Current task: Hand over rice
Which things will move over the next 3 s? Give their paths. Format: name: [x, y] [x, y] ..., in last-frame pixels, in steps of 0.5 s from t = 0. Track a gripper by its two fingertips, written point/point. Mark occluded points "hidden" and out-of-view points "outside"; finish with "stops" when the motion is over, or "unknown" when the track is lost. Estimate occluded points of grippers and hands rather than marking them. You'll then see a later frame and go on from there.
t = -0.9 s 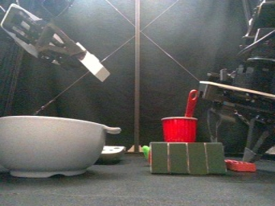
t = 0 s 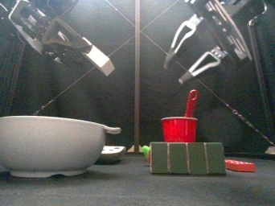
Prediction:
white rice block: [96, 57] [99, 51] [102, 44] [107, 43] [107, 43] [105, 44] [104, 44]
left gripper: [91, 47]/[86, 58] [93, 40]/[88, 54] [95, 33]/[91, 49] [99, 31]/[95, 48] stops
right gripper: [166, 68]/[181, 82] [138, 44]/[156, 69] [111, 21]/[132, 57] [104, 33]/[125, 65] [96, 37]/[122, 64] [101, 44]/[119, 59] [103, 48]/[117, 56]

